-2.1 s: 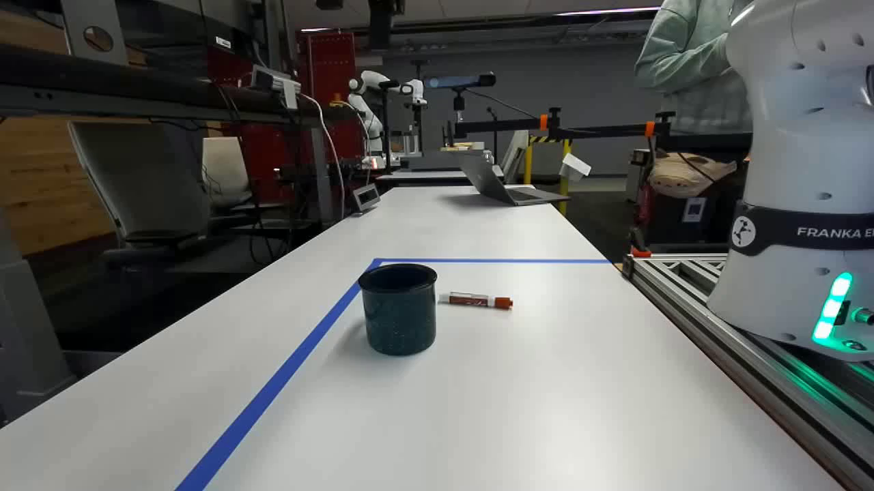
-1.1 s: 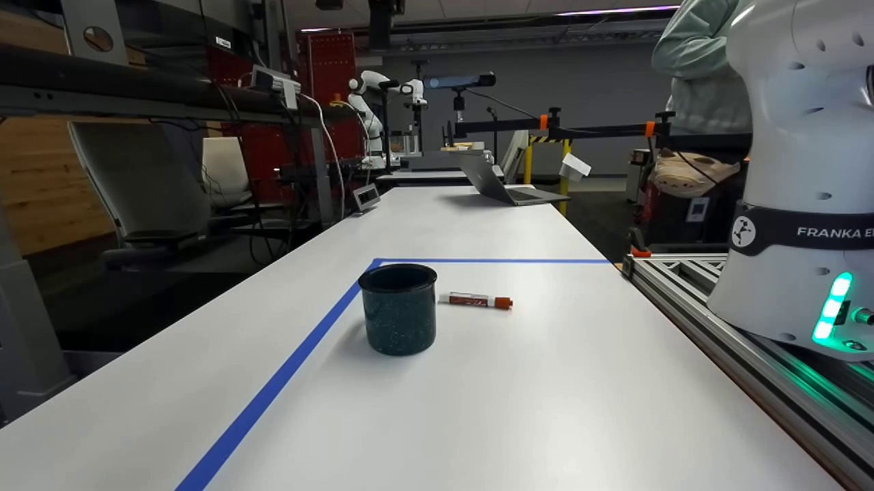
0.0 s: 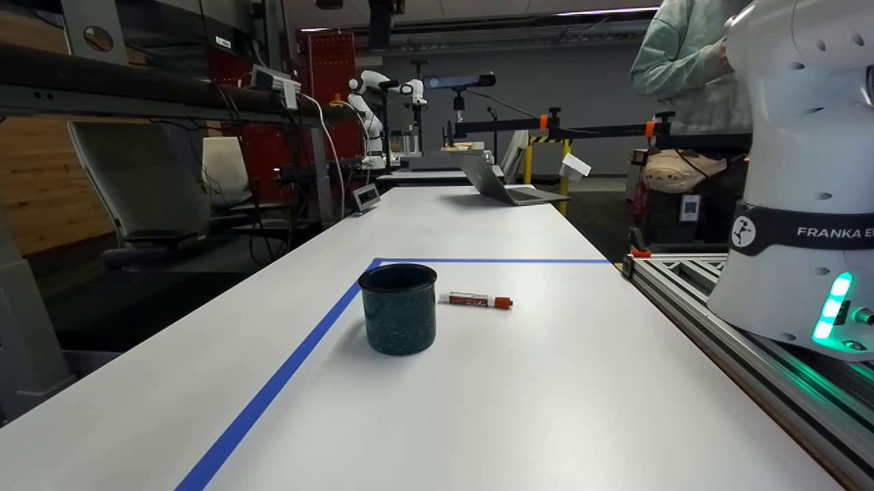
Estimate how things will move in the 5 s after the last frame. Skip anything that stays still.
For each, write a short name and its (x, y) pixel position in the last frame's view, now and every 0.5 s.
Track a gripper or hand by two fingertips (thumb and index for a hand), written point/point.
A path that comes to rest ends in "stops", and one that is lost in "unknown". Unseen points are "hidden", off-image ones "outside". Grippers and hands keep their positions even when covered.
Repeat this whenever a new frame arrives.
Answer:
white VR controller: (737, 35) (698, 40) (672, 44) (645, 61) (605, 84) (611, 76) (640, 42) (677, 32) (716, 36) (726, 54) (714, 83)
hand of person in green hoodie on the left: (736, 37)/(752, 41) (694, 39)/(721, 41) (670, 42)/(699, 42) (646, 62)/(674, 58) (607, 86)/(635, 77) (613, 77)/(641, 70) (638, 42)/(668, 40) (670, 34)/(699, 33) (709, 39)/(727, 39) (721, 60)/(737, 60) (724, 80)/(742, 82)
hand of person in green hoodie on the right: outside outside (723, 175)/(728, 189) (722, 168)/(725, 182) (712, 160)/(718, 171) (708, 163)/(712, 175) (717, 179)/(716, 193) outside outside outside outside

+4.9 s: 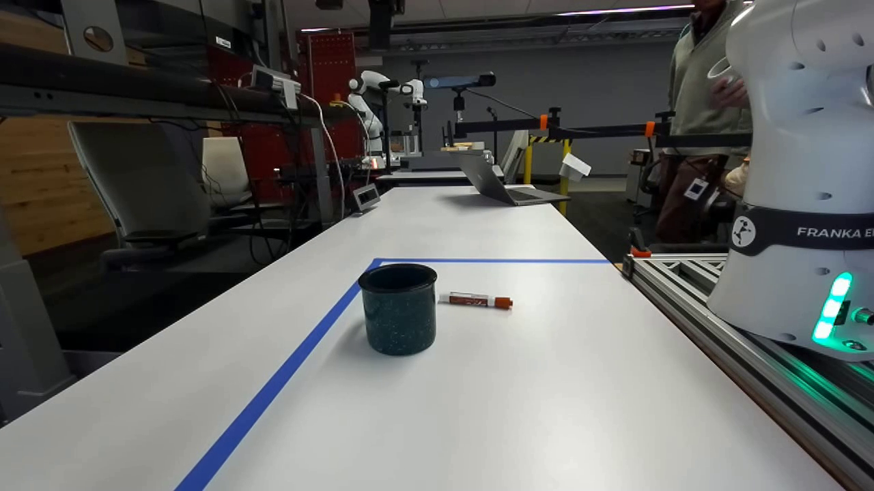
white VR controller: (725, 75) (684, 99) (672, 97) (706, 85) (619, 121) (536, 170) (532, 168) (530, 170) (527, 176) (529, 178) (523, 162)
hand of person in green hoodie on the left: (724, 80)/(742, 82) outside (675, 100)/(674, 106) (703, 92)/(724, 92) (616, 124)/(626, 130) (538, 171)/(530, 180) (536, 178)/(529, 186) (534, 179)/(527, 187) (533, 184)/(525, 193) (532, 184)/(524, 192) (492, 145)/(482, 155)
hand of person in green hoodie on the right: outside (661, 183)/(664, 193) (687, 158)/(675, 165) outside (637, 172)/(631, 188) (484, 146)/(481, 169) (480, 152)/(483, 169) (483, 150)/(485, 166) (489, 150)/(491, 161) (488, 156)/(489, 167) (498, 146)/(487, 157)
hand of person in grey sweater on the left: outside outside outside (543, 138)/(539, 144) (538, 112)/(534, 117) outside outside outside outside outside outside
hand of person in grey sweater on the right: outside outside (619, 176)/(622, 183) (610, 171)/(613, 178) (595, 168)/(599, 175) outside outside outside outside outside outside

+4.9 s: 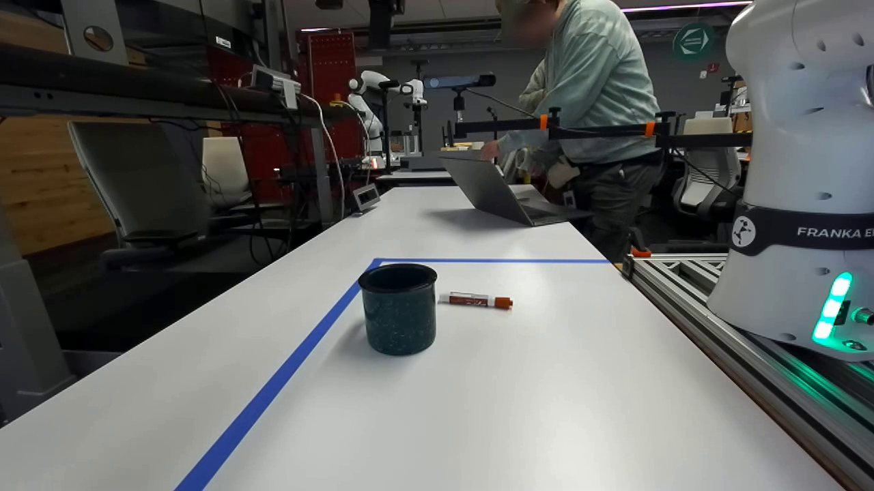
grey laptop: (511, 195) (511, 195) (511, 195) (511, 195) (511, 195) (511, 195) (510, 195) (531, 197) (623, 170) (676, 124) (647, 99)
clear water bottle: (507, 166) (511, 161) (596, 132) (554, 147) (471, 170) (453, 178) (447, 181) stops
white VR controller: (523, 162) hidden (538, 98) (498, 136) (479, 134) (491, 114) (501, 100) stops
hand of person in green hoodie on the left: (492, 145)/(482, 155) outside (534, 105)/(548, 112) (498, 136)/(495, 148) outside outside (499, 97)/(518, 94) stops
hand of person in green hoodie on the right: (496, 147)/(485, 158) (512, 138)/(504, 149) (604, 113)/(595, 121) (567, 120)/(557, 127) (473, 148)/(466, 153) (462, 177)/(454, 183) (464, 199)/(455, 205) stops
hand of person in grey sweater on the left: outside outside outside outside outside outside (642, 157)/(635, 168) (687, 157)/(683, 166) outside outside outside
hand of person in grey sweater on the right: outside outside outside (606, 169)/(610, 176) (664, 163)/(669, 171) (653, 165)/(654, 181) (617, 182)/(614, 201) (603, 205)/(604, 218) outside outside (687, 109)/(684, 117)

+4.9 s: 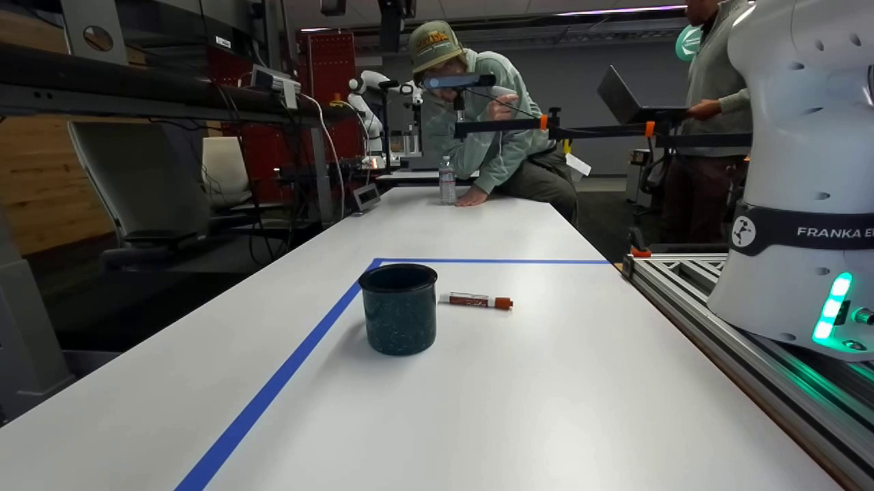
white VR controller: (503, 102) (497, 102) (492, 101) (493, 103) (494, 104) (496, 104) (499, 104) (502, 103) (502, 101) (520, 98) (551, 96)
hand of person in green hoodie on the left: (498, 100)/(518, 95) (493, 100)/(511, 95) (488, 100)/(504, 95) (488, 102)/(506, 97) (490, 102)/(508, 99) (492, 103)/(510, 100) (496, 103)/(515, 101) (499, 103)/(519, 100) (498, 101)/(518, 97) (517, 101)/(538, 99) (550, 102)/(574, 105)
hand of person in green hoodie on the right: (466, 199)/(455, 205) (466, 199)/(455, 205) (466, 199)/(455, 205) (466, 199)/(455, 205) (466, 199)/(455, 205) (466, 199)/(455, 205) (466, 199)/(455, 205) (466, 199)/(455, 205) (466, 199)/(455, 205) (504, 197)/(495, 203) (568, 193)/(562, 201)
gripper: (387, 54)/(337, 21) (393, 55)/(340, 22) (405, 46)/(342, 16) (430, 58)/(377, 33) (441, 69)/(399, 47) (443, 70)/(411, 48) (442, 72)/(415, 50) (439, 75)/(416, 54) (433, 71)/(410, 47) (421, 63)/(389, 38) (422, 63)/(389, 39)

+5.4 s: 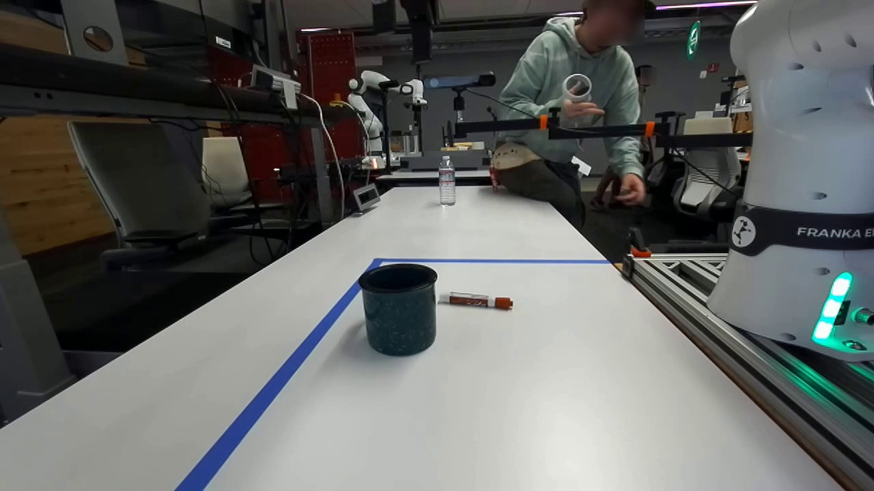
white VR controller: (576, 94) (631, 88) (667, 77) (656, 109) (636, 146) (637, 135) (642, 88) (604, 73) (559, 64) (514, 54) (514, 52)
hand of person in green hoodie on the left: (576, 104)/(604, 110) (640, 103)/(645, 115) (677, 68)/(686, 81) (662, 109)/(675, 115) (641, 147)/(656, 149) (641, 135)/(658, 140) (636, 88)/(661, 95) (596, 73)/(618, 80) (552, 62)/(568, 70) (507, 51)/(518, 61) (506, 48)/(518, 59)
hand of person in green hoodie on the right: (619, 190)/(616, 199) (641, 94)/(639, 104) (671, 70)/(678, 82) (717, 121)/(729, 135) (735, 113)/(749, 119) (710, 84)/(718, 88) (651, 62)/(646, 62) (620, 51)/(613, 49) (593, 41)/(585, 37) (566, 32)/(558, 25) (564, 31)/(557, 26)
hand of person in grey sweater on the right: outside outside outside outside outside outside outside outside outside (701, 168)/(705, 175) (724, 158)/(728, 166)
gripper: (422, 63)/(389, 39) (422, 63)/(389, 39) (422, 63)/(389, 39) (422, 63)/(389, 39) (422, 63)/(389, 39) (422, 63)/(389, 39) (422, 63)/(389, 39) (422, 63)/(389, 39) (424, 69)/(390, 47) (418, 71)/(384, 50) (405, 71)/(369, 49)

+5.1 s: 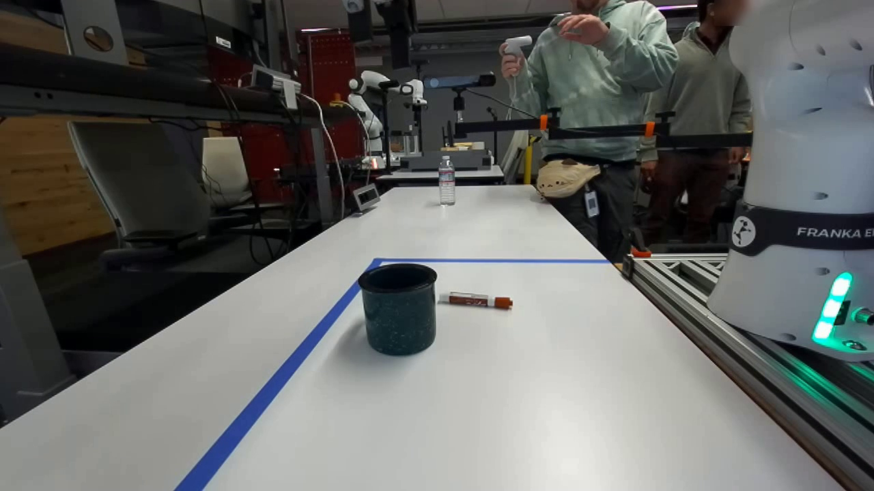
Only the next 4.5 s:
white VR controller: (515, 52) (533, 56) (578, 40) (607, 33) (578, 61) (575, 88) (624, 79) (680, 53) (705, 54) (708, 58)
hand of person in green hoodie on the left: (507, 48)/(519, 59) (520, 58)/(543, 71) (570, 46)/(600, 39) (602, 43)/(638, 17) (569, 74)/(607, 44) (564, 101)/(604, 79) (609, 89)/(655, 79) (660, 64)/(706, 57) (686, 64)/(731, 62) (686, 66)/(731, 69)
hand of person in green hoodie on the right: (564, 31)/(557, 26) (584, 37)/(578, 30) (644, 86)/(646, 88) (696, 121)/(704, 131) (718, 83)/(728, 91) (736, 24)/(748, 24) (690, 110)/(705, 121) (674, 129)/(686, 134) (660, 151)/(670, 160) (648, 164)/(654, 175)
hand of person in grey sweater on the right: (731, 155)/(735, 164) outside outside outside outside outside outside outside (676, 165)/(680, 175) (711, 184)/(719, 195)

